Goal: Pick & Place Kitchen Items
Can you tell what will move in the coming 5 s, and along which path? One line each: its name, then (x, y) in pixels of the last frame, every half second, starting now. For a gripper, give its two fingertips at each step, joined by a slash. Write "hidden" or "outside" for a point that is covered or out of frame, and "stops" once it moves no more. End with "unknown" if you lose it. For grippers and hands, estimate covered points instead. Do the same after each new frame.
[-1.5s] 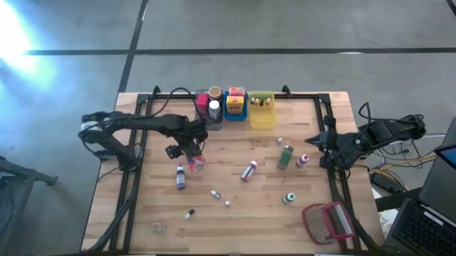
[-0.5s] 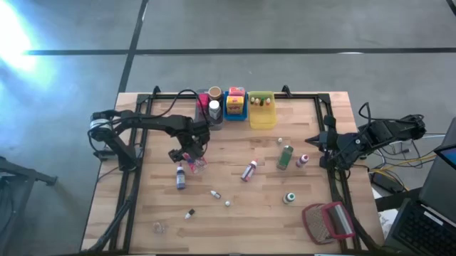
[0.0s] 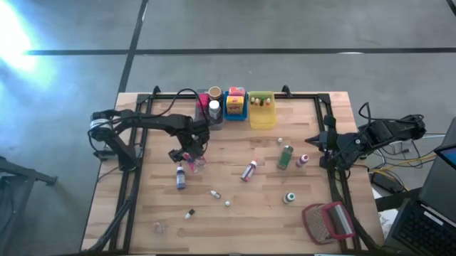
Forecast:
pink carton: (195, 161) hidden hidden hidden (167, 124) (175, 124) (174, 125) (175, 127) (178, 129) (181, 131) (182, 132)
robot's left gripper: (200, 149)/(187, 159) (200, 147)/(190, 158) (202, 136)/(193, 149) (187, 122)/(175, 133) (176, 121)/(163, 130) (184, 121)/(170, 127) (183, 123)/(170, 128) (184, 124)/(169, 129) (187, 125)/(172, 129) stops

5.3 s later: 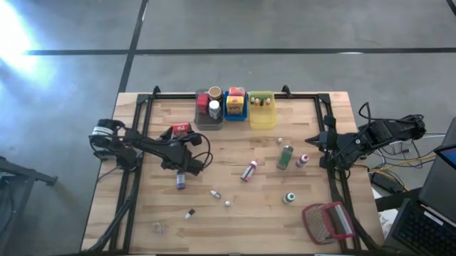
pink carton: (182, 132) (182, 132) (182, 132) (182, 132) (182, 132) (182, 132) (182, 132) (182, 132) (182, 132) (184, 132) (191, 129)
robot's left gripper: (190, 124)/(174, 127) (186, 121)/(171, 128) (189, 123)/(190, 143) (182, 119)/(189, 137) (170, 123)/(177, 140) (166, 117)/(172, 134) (174, 122)/(176, 137) (176, 123)/(178, 137) (176, 124)/(177, 135) (176, 126)/(177, 134) (177, 124)/(178, 131)

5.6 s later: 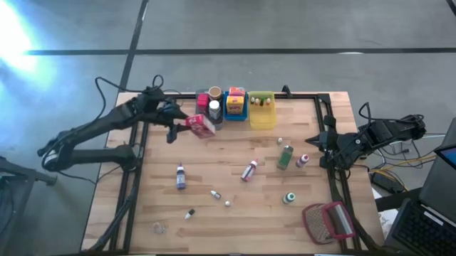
pink carton: (200, 126) (221, 118) (230, 113) (234, 108) stops
robot's left gripper: (192, 119)/(192, 127) (213, 111)/(213, 119) (228, 103)/(228, 110) (229, 100)/(229, 108) (229, 104)/(229, 111) stops

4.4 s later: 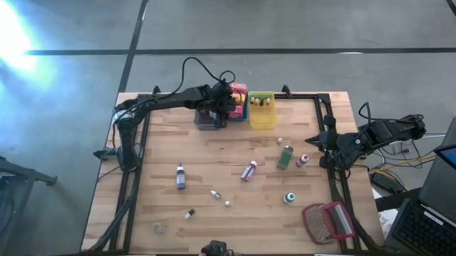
robot's left gripper: (228, 105)/(229, 113) (229, 104)/(229, 113) (229, 103)/(229, 113) (231, 103)/(231, 112) (233, 107)/(232, 111) (233, 108)/(233, 109) (232, 109)/(233, 110) (232, 108)/(233, 110) (232, 106)/(233, 108) (229, 104)/(229, 106) (217, 100)/(217, 101)

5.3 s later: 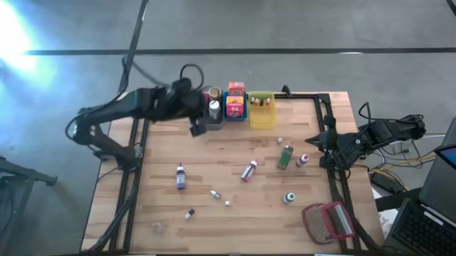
robot's left gripper: (206, 104)/(207, 106) (200, 129)/(201, 131) (188, 159)/(188, 162) (184, 176)/(184, 178) (188, 181)/(188, 183) (192, 191)/(192, 193) (189, 192)/(190, 199) (187, 201)/(189, 207) (186, 210)/(190, 218) (189, 218)/(194, 226) (188, 215)/(192, 222)

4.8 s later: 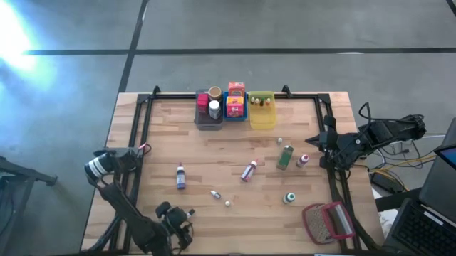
robot's left gripper: (188, 216)/(193, 223) (187, 214)/(191, 222) (185, 211)/(190, 218) (186, 213)/(188, 217) (187, 215)/(188, 219) (189, 216)/(190, 219) (187, 212)/(189, 215) (187, 212)/(189, 215) (187, 211)/(189, 214) stops

